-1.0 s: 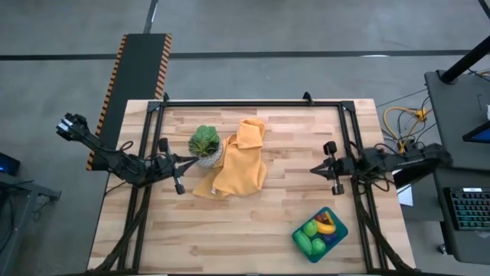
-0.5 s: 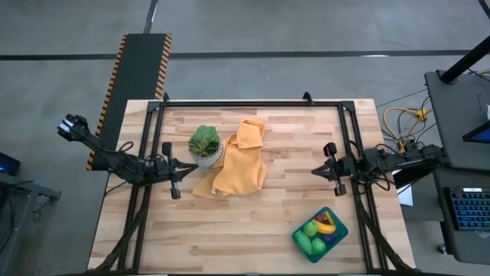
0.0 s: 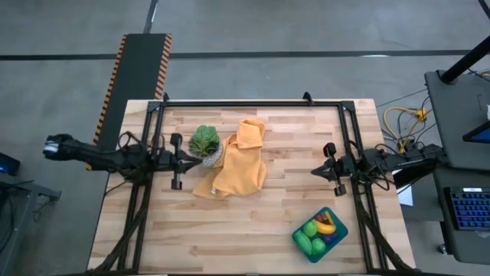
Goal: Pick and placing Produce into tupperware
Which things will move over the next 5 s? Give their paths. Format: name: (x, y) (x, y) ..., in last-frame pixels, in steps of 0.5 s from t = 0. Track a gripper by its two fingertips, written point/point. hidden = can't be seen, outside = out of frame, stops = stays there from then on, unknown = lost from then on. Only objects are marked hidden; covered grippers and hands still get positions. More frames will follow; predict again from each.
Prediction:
robot's left gripper: (202, 161)/(202, 161) (193, 162)/(193, 162) (191, 167)/(191, 167) stops

